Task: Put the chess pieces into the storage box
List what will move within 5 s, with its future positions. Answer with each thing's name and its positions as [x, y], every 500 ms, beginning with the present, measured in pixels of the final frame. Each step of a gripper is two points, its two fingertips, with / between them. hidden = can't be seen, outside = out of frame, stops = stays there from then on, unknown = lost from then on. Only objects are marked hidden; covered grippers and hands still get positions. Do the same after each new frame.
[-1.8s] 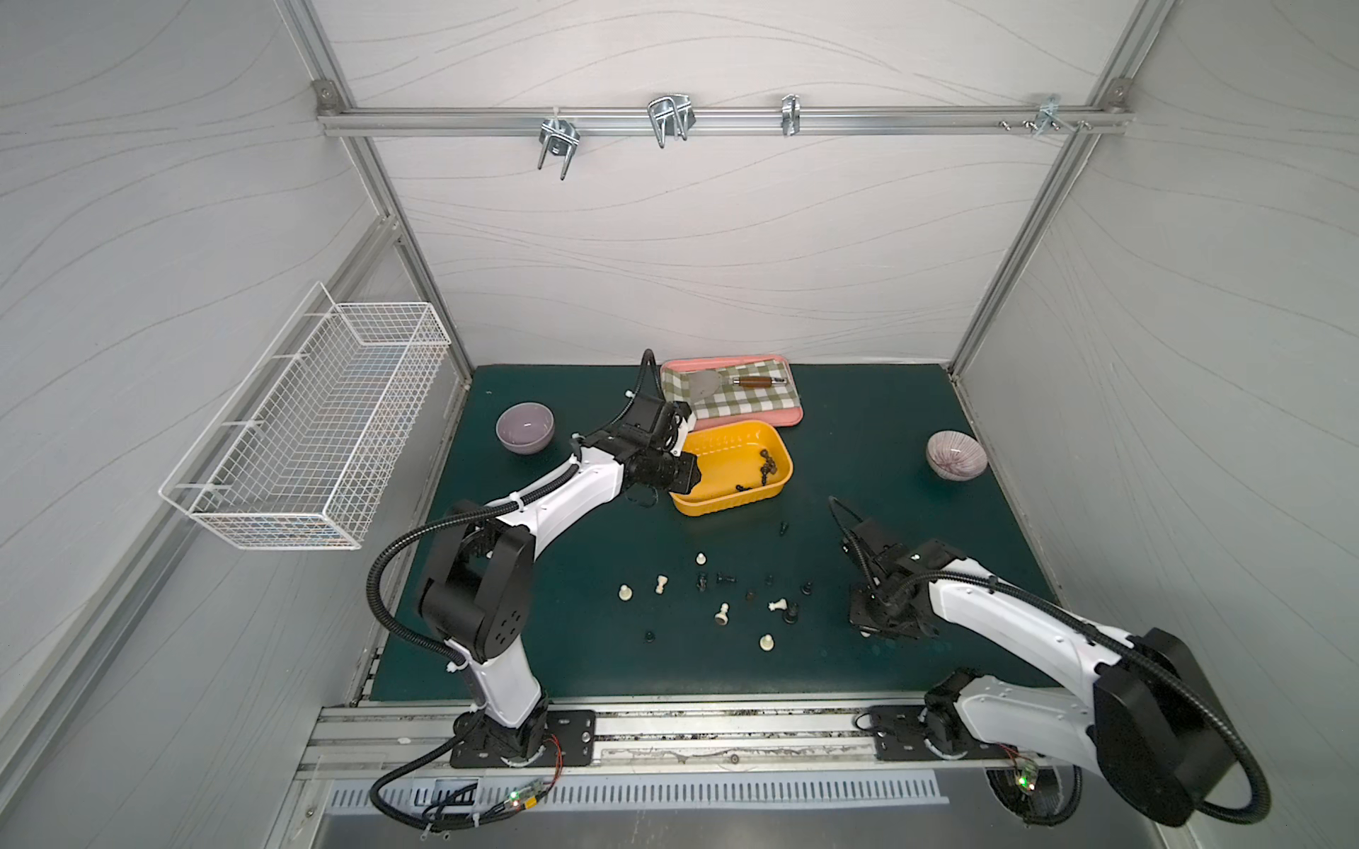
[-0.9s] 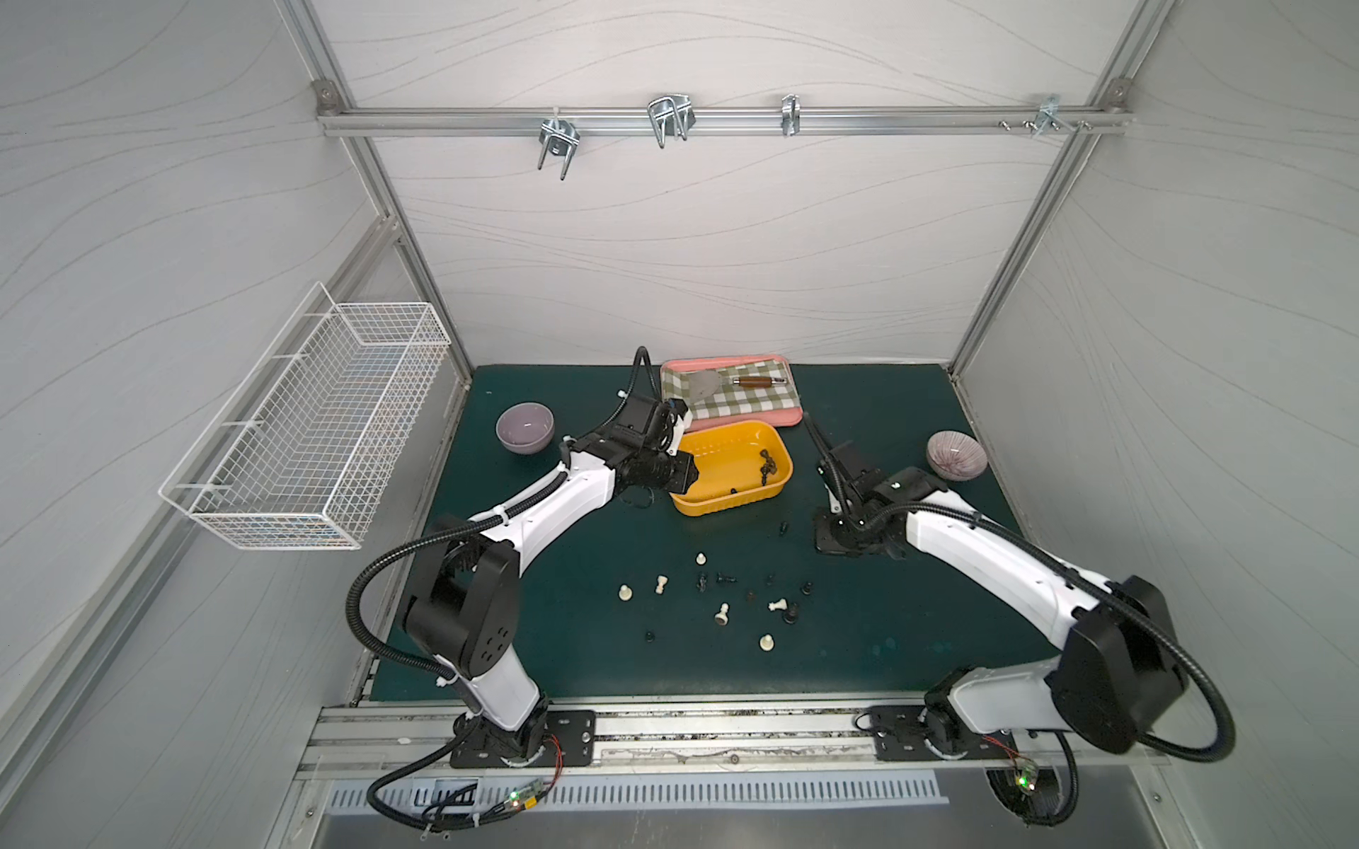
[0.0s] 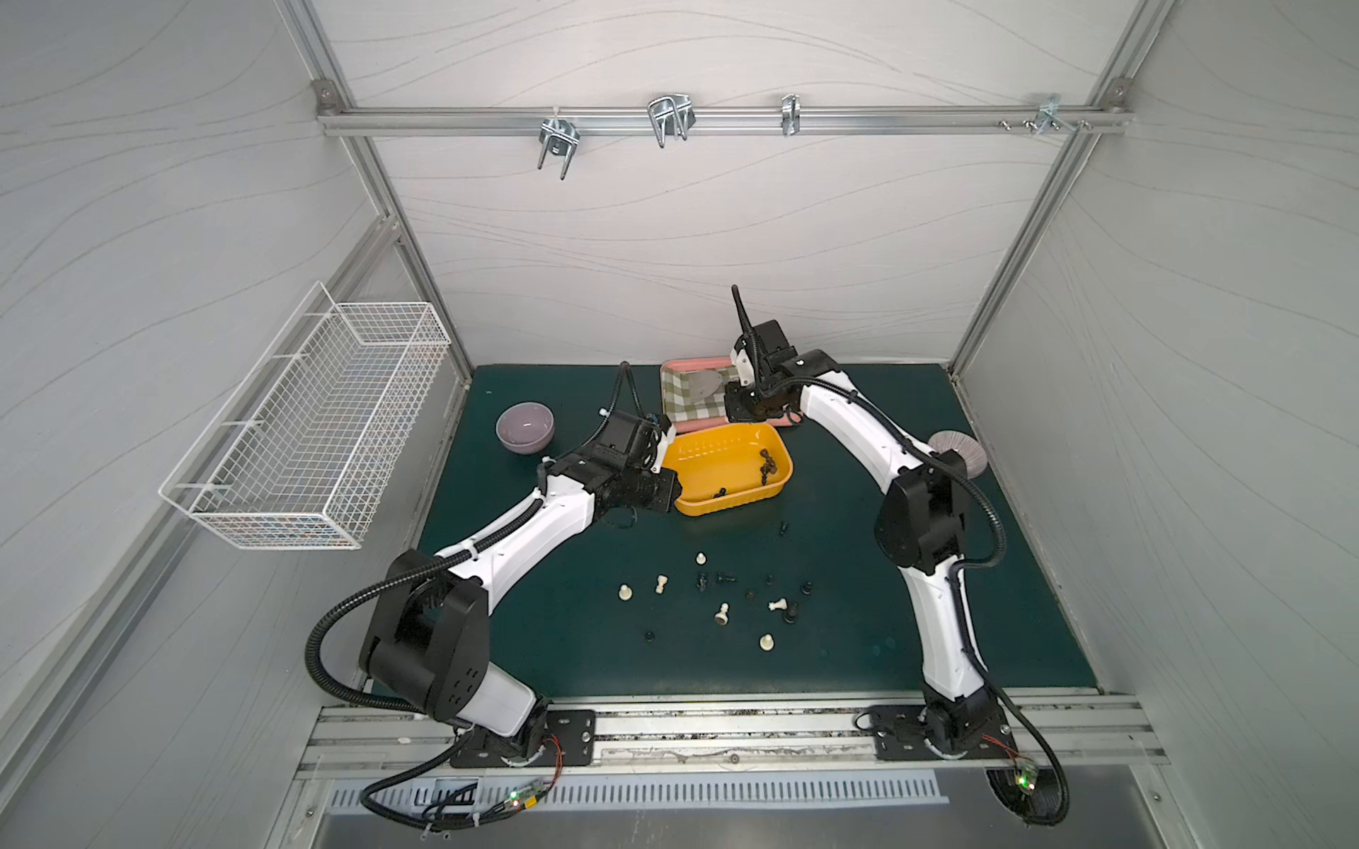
left gripper: [667, 507]/[675, 490] [663, 509]/[671, 492] [663, 509]/[671, 492] [663, 512]/[671, 495] [666, 528]/[678, 520] [690, 556]/[705, 556] [698, 559]/[714, 561] stops
right gripper: [730, 414]/[739, 418] [745, 412]/[754, 416] [742, 410]/[754, 419] [741, 420]/[754, 431] [756, 419]/[769, 431] [796, 471]/[807, 486] [807, 502]/[818, 516] [814, 525]/[824, 540] [817, 538]/[827, 553] stops

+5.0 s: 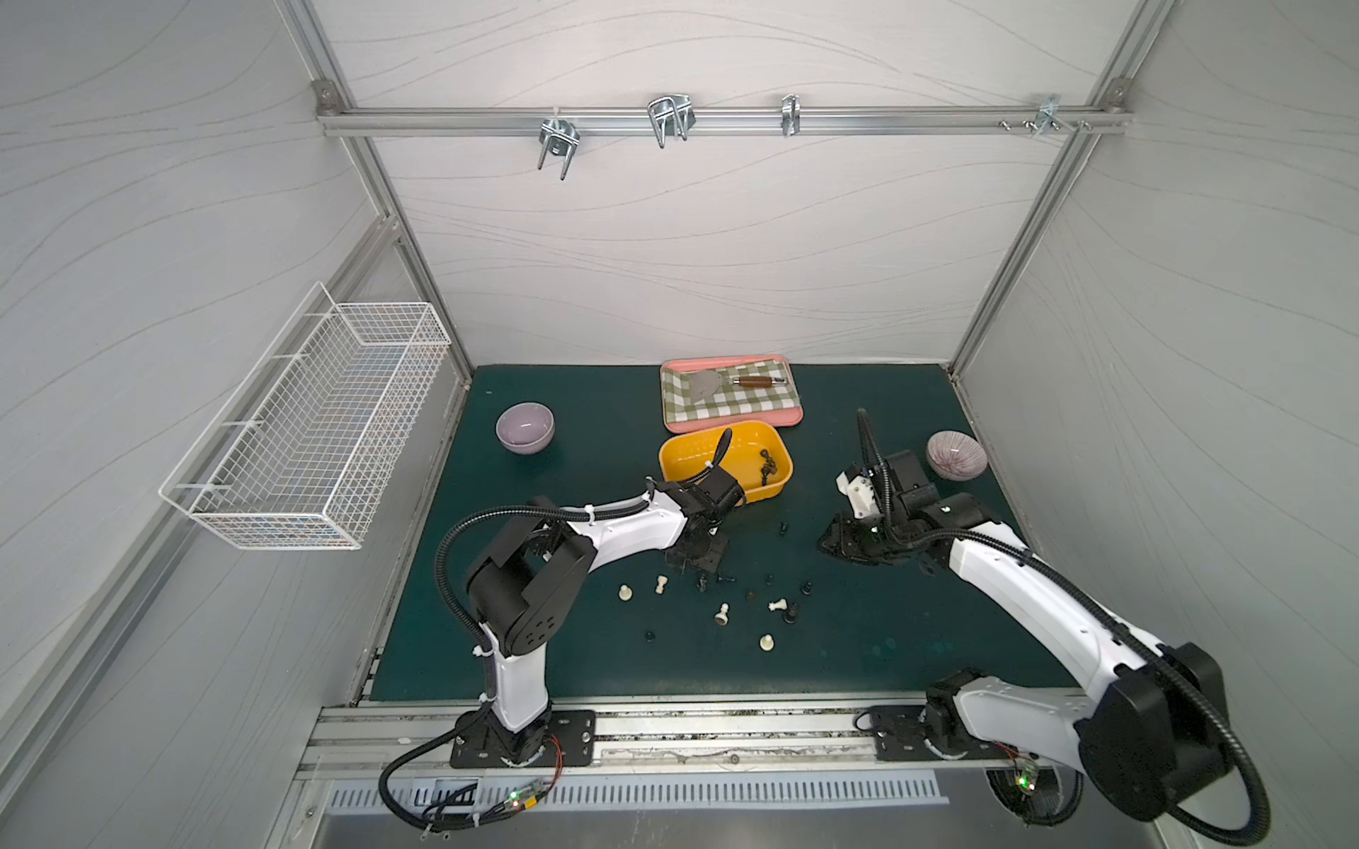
left gripper: [699, 565]/[709, 567] [716, 535]/[724, 537] [707, 497]/[716, 499] [699, 458]/[707, 461] [693, 455]/[701, 458] [688, 454]/[699, 456] [682, 461]/[699, 463] [675, 465]/[690, 463] [660, 509]/[669, 495] [646, 526]/[654, 509] [643, 533]/[653, 516]
right gripper: [818, 543]/[828, 558] [820, 545]/[830, 560] [824, 553]/[834, 568] [828, 560]/[839, 575] [830, 563]/[840, 578] [830, 565]/[841, 579] [832, 567]/[843, 582] [832, 569]/[843, 582] [798, 543]/[813, 550] [773, 522]/[790, 529] [772, 525]/[789, 531]

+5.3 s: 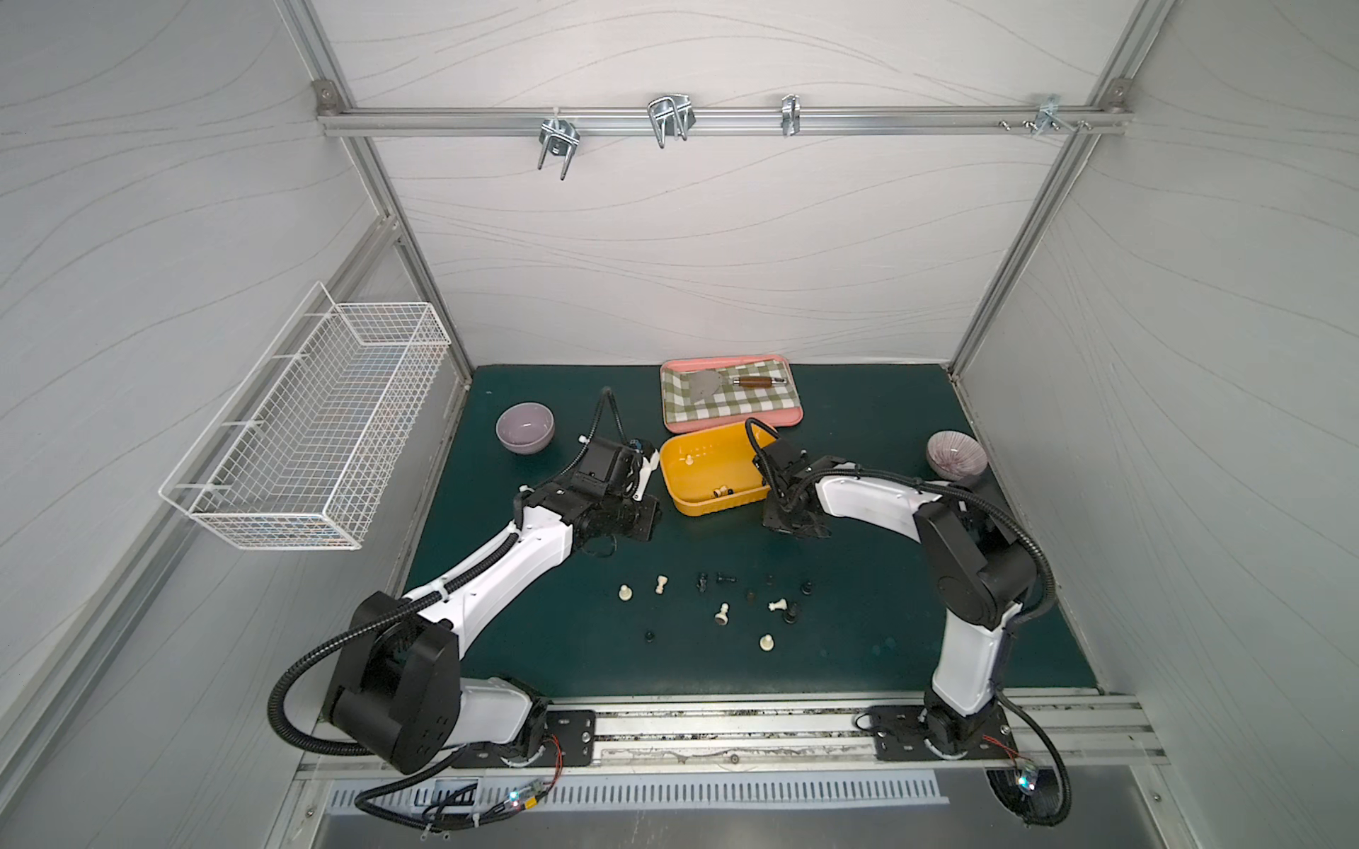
left gripper: [641, 537]/[652, 520] [643, 540]/[652, 523] [643, 541]/[652, 524] [645, 543]/[654, 526] [646, 545]/[656, 528] [648, 548]/[659, 531] [650, 548]/[663, 531] [650, 548]/[663, 531] [653, 551]/[665, 534] [658, 562]/[670, 546] [655, 574]/[668, 563]
right gripper: [771, 526]/[788, 533] [771, 525]/[781, 529] [766, 514]/[774, 518] [756, 492]/[764, 497] [745, 468]/[753, 472] [734, 446]/[743, 451] [730, 456]/[739, 461] [727, 449]/[738, 454] [727, 441]/[743, 448] [743, 439]/[757, 447] [783, 452]/[794, 466]

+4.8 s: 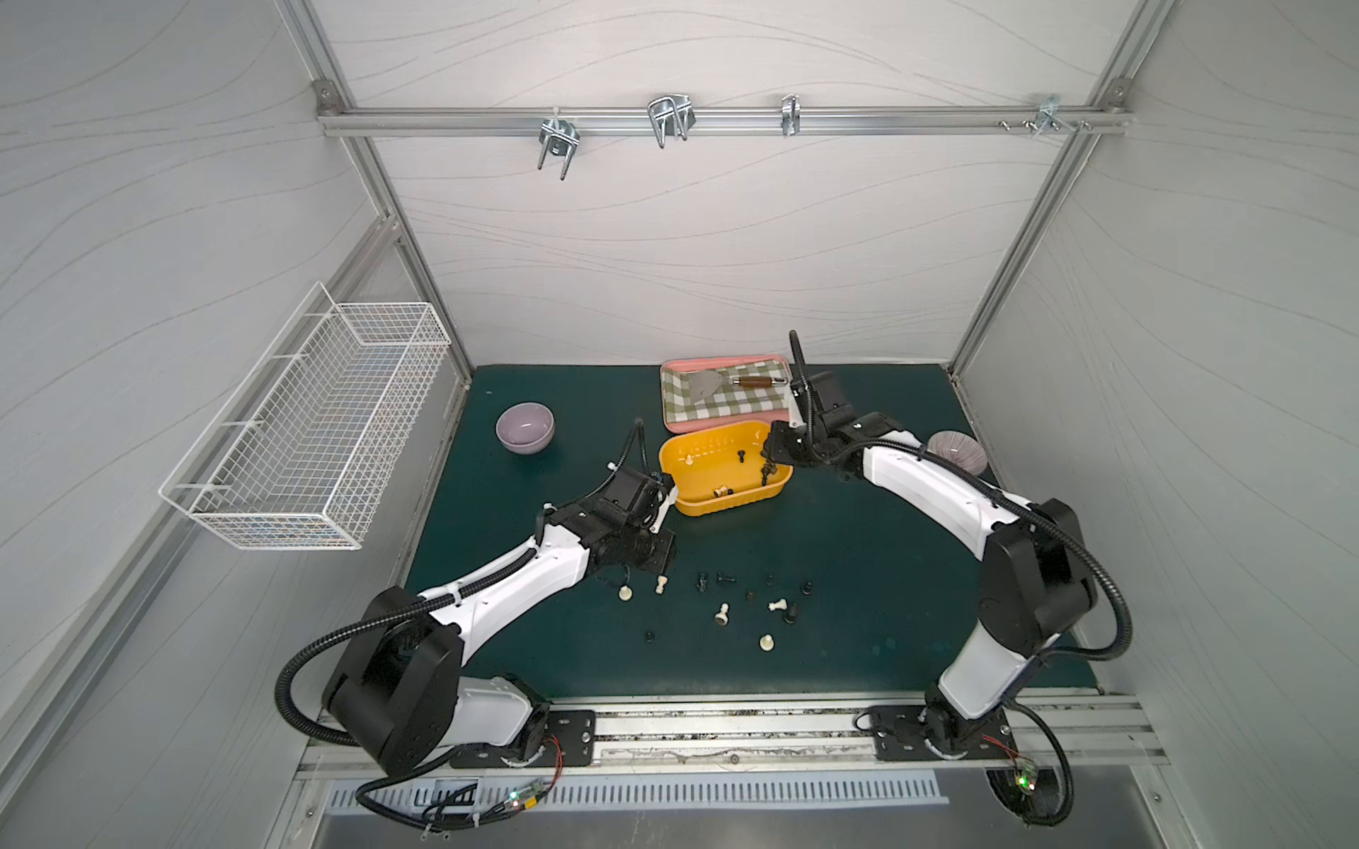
left gripper: [656, 569]/[669, 556] [652, 584]/[667, 577] [654, 590]/[669, 589] [655, 590]/[670, 590] [656, 590]/[671, 592] [660, 588]/[669, 590] [679, 550]/[688, 552] [705, 495]/[713, 497] [707, 465]/[715, 467] [713, 450]/[721, 452] [709, 447]/[718, 449]
right gripper: [764, 450]/[775, 463] [822, 456]/[832, 471] [837, 471]/[848, 486] [843, 475]/[854, 489] [850, 478]/[860, 493] [852, 480]/[862, 495] [854, 480]/[864, 495] [856, 495]/[866, 509] [863, 508]/[874, 523] [868, 524]/[879, 539] [866, 530]/[877, 545]

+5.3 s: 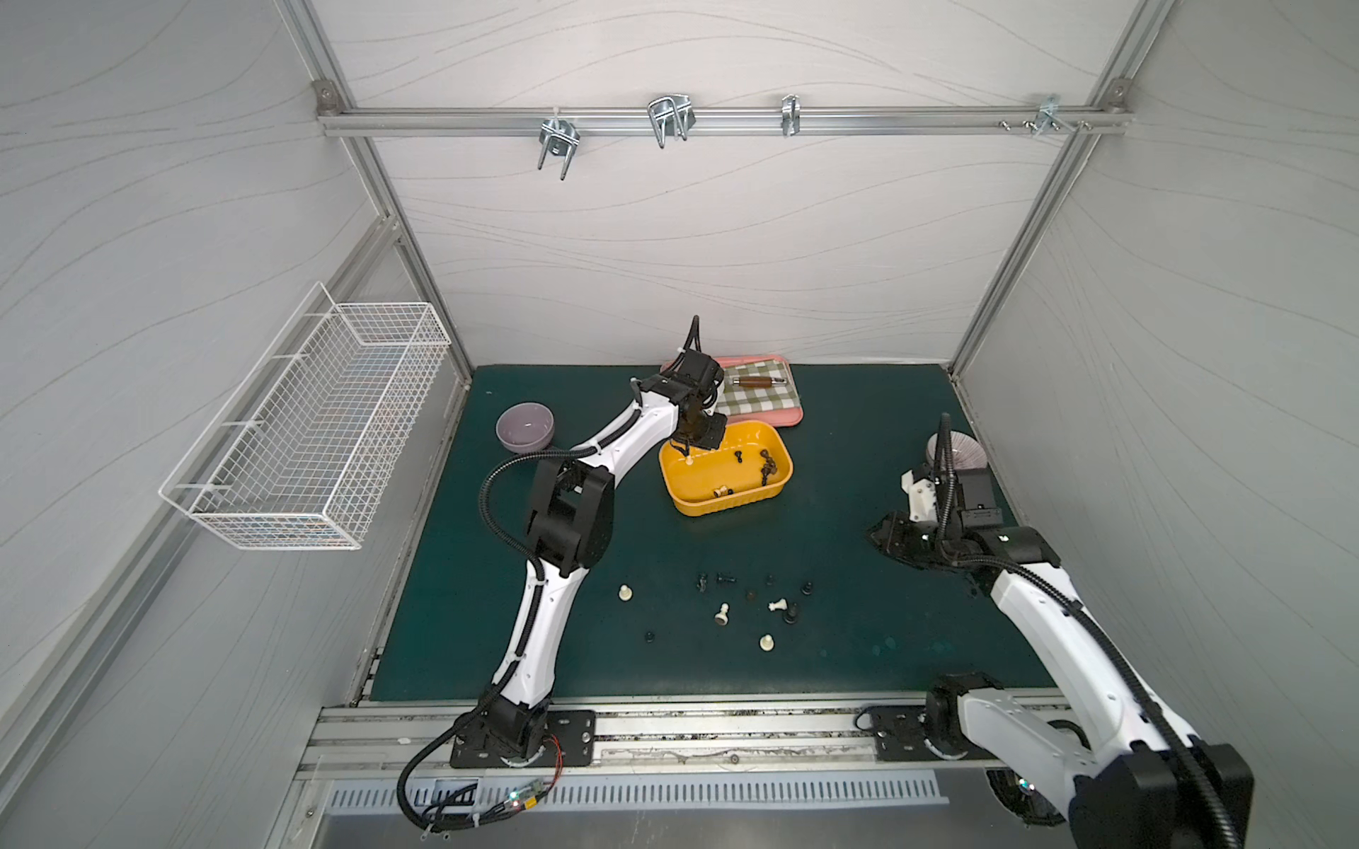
left gripper: [707, 446]/[716, 448] [703, 446]/[720, 446] [701, 448]/[718, 448] [691, 461]/[706, 458] [681, 475]/[695, 469] [673, 487]/[685, 478] stops
right gripper: [866, 533]/[877, 548] [868, 535]/[879, 550] [869, 535]/[879, 550] [840, 558]/[851, 572] [811, 580]/[823, 594] [786, 600]/[799, 613] [778, 607]/[794, 620] stops

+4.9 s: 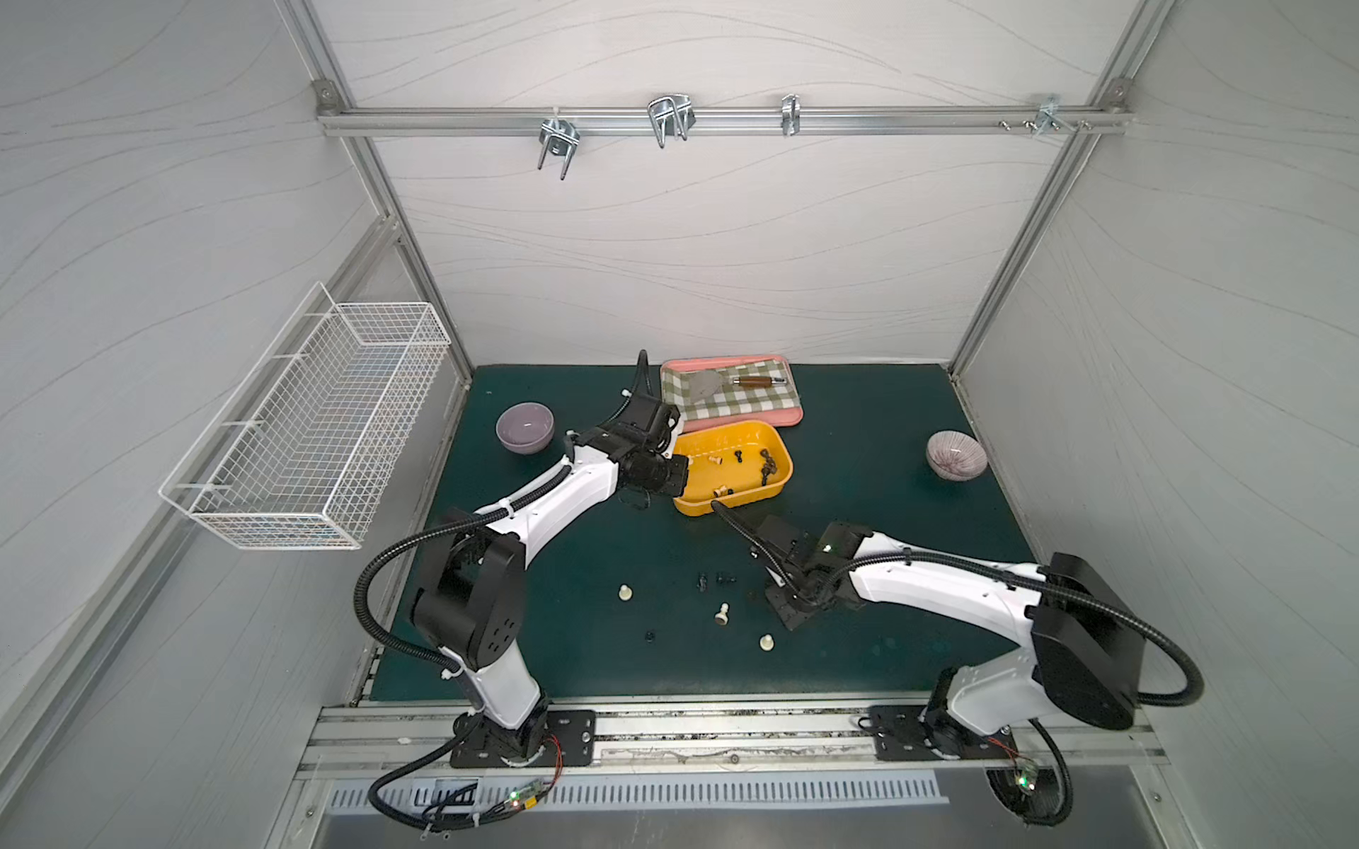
left gripper: [671, 495]/[684, 484] [670, 496]/[682, 484] [667, 501]/[677, 486] [663, 513]/[672, 498] [662, 520]/[671, 505] [663, 523]/[673, 508] [660, 531]/[668, 514] [658, 535]/[667, 518] stops
right gripper: [781, 616]/[790, 624] [780, 574]/[789, 582] [764, 492]/[773, 501] [759, 457]/[768, 462] [753, 434]/[762, 439] [749, 436]/[757, 441] [746, 441]/[757, 446] [745, 436]/[762, 443] [753, 421]/[768, 428] [775, 437]/[788, 448] [803, 469]/[813, 482]

